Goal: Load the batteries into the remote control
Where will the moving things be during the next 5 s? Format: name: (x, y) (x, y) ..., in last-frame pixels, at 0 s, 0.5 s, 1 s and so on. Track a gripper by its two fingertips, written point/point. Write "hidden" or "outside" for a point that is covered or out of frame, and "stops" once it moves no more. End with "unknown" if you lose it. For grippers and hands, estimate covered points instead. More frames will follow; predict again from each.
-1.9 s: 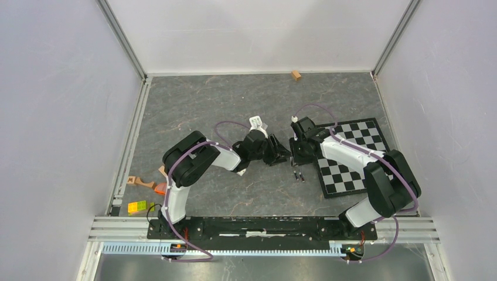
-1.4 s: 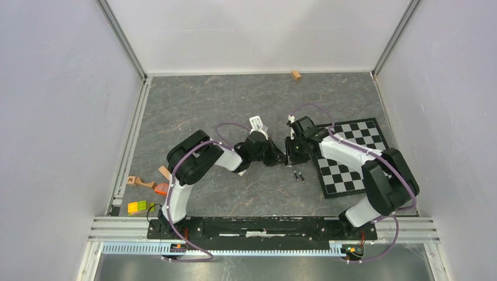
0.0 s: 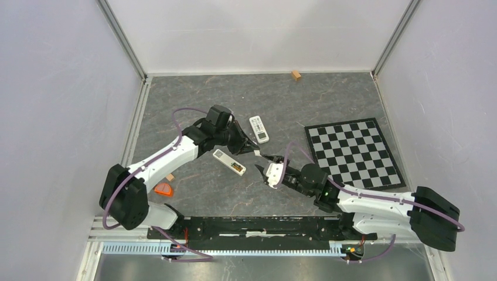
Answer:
small white battery cover: (257, 153) (256, 155) (255, 155) (254, 154) (253, 151) (252, 154) (247, 166) (245, 174) (243, 170) (239, 166) (239, 164)
robot's left gripper: (258, 149)/(258, 149) (257, 150)/(257, 150) (256, 150)/(256, 150) (255, 150)/(255, 150) (245, 153)/(257, 142) (211, 144)/(228, 133) (202, 155)/(219, 144) (196, 160)/(213, 148) (197, 162)/(213, 151) (204, 162)/(217, 152) (204, 162)/(217, 152)
robot's right gripper: (255, 163)/(259, 154) (254, 159)/(257, 152) (253, 156)/(254, 154) (251, 153)/(251, 153) (253, 152)/(253, 152) (251, 156)/(251, 156) (241, 176)/(241, 176) (247, 168)/(247, 168) (242, 167)/(242, 167) (241, 163)/(241, 163) (242, 159)/(242, 159)

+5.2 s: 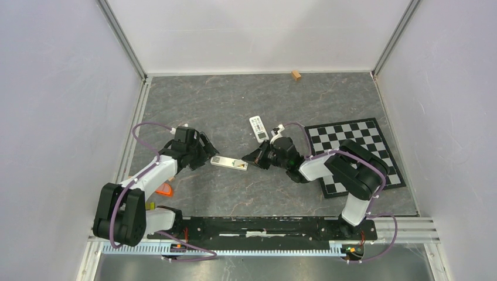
robot's right gripper: (243, 158)/(243, 158) (243, 157)/(243, 157) (243, 160)/(243, 160) (243, 161)/(243, 161) (243, 159)/(243, 159) (244, 161)/(244, 161) (244, 161)/(246, 163) stops

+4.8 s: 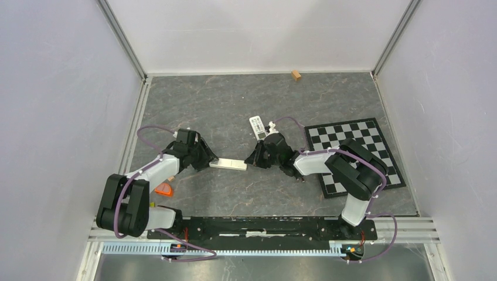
robot's left gripper: (210, 165)/(218, 159) (211, 165)/(218, 160) (211, 166)/(218, 161) (212, 166)/(217, 162) (212, 165)/(217, 162) (212, 165)/(217, 161) (212, 166)/(217, 161) (212, 166)/(217, 162) (213, 163)/(217, 160) (203, 155)/(214, 146) (183, 152)/(200, 138)
robot's right gripper: (246, 162)/(247, 162) (244, 164)/(247, 165) (247, 162)/(248, 163) (246, 163)/(247, 163) (244, 161)/(248, 162) (246, 162)/(252, 163) (249, 165)/(249, 165) (247, 166)/(248, 166) (246, 166)/(246, 166) (240, 159)/(253, 152) (230, 171)/(236, 154)

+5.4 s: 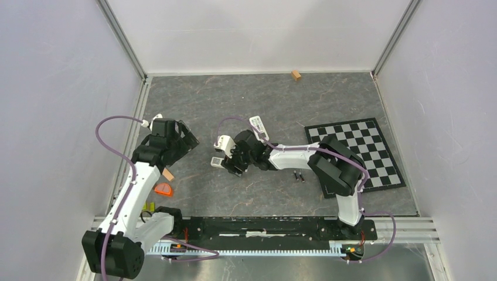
slim white remote control: (229, 165) (240, 152) (289, 132) stops
white remote control with buttons and display: (259, 129) (259, 129) (259, 129) (259, 129) (259, 129) (259, 129) (256, 127) (249, 121) (241, 119) stops
robot's left gripper: (179, 155)/(196, 142) (175, 148)/(193, 135) (186, 142)/(203, 132) (190, 141)/(206, 132) (182, 141)/(199, 132) (181, 145)/(198, 135) (190, 147)/(206, 138) (215, 142)/(225, 135) (242, 137)/(249, 134) (247, 134)/(250, 132) (239, 130)/(247, 131)
robot's right gripper: (229, 171)/(234, 158) (240, 154)/(244, 148) (285, 129)/(292, 129) (286, 136)/(301, 134) (266, 131)/(284, 127) (251, 133)/(268, 126) (254, 128)/(263, 126) (245, 118)/(247, 120) (239, 117)/(237, 120) (237, 117)/(235, 120) (246, 110)/(252, 110)

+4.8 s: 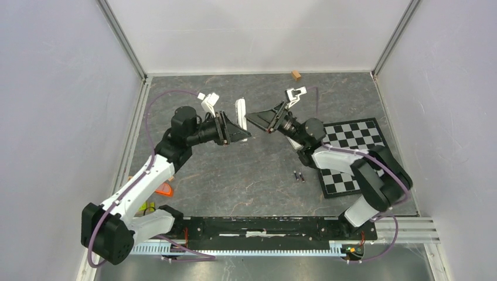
white remote control with buttons and display: (241, 120) (241, 121) (241, 123) (244, 123) (256, 117) (258, 114) (259, 113) (257, 115) (252, 137) (247, 165) (247, 165)
white battery cover with label: hidden hidden hidden hidden (267, 113) (269, 111) (270, 109) (269, 113) (263, 136) (257, 167) (257, 166)
robot's left gripper: (244, 134)/(250, 134) (235, 129)/(244, 137) (230, 128)/(237, 138) (229, 128)/(239, 139) (238, 116)/(252, 118) (234, 115)/(246, 111) (247, 119)/(251, 116) (250, 117)/(251, 116) (245, 146)/(248, 145) (243, 166)/(246, 165) (243, 167)/(246, 166)
robot's right gripper: (246, 115)/(245, 116) (245, 108)/(257, 107) (246, 118)/(252, 118) (246, 117)/(247, 118) (263, 112)/(264, 113) (267, 110)/(267, 111) (269, 107)/(269, 108) (268, 109)/(267, 110) (269, 133)/(276, 133) (261, 165)/(267, 166) (258, 166)/(263, 167)

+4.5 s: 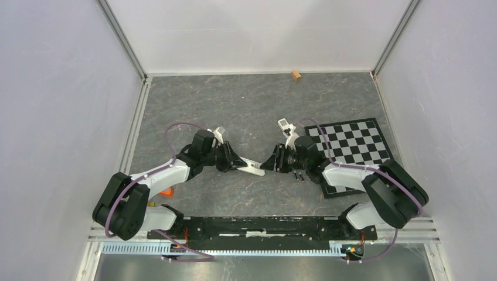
white remote control with buttons and display: (247, 165) (247, 165) (246, 164) (246, 164) (243, 161) (235, 155) (234, 155) (243, 160) (249, 159) (251, 152) (251, 146)
robot's left gripper: (243, 166)/(246, 165) (243, 167)/(246, 166) (243, 167)/(246, 165) (243, 165)/(246, 164) (239, 162)/(242, 161) (232, 155)/(235, 154) (230, 155)/(234, 156) (242, 160)/(245, 162) (245, 161)/(246, 164) (251, 146)/(254, 149) (253, 139)/(254, 140)
robot's right gripper: (261, 167)/(266, 167) (258, 166)/(263, 167) (256, 165)/(261, 167) (257, 163)/(260, 165) (258, 159)/(260, 160) (265, 167)/(270, 169) (264, 161)/(275, 159) (250, 167)/(253, 147) (254, 174)/(255, 164) (250, 167)/(252, 160) (244, 163)/(247, 157)

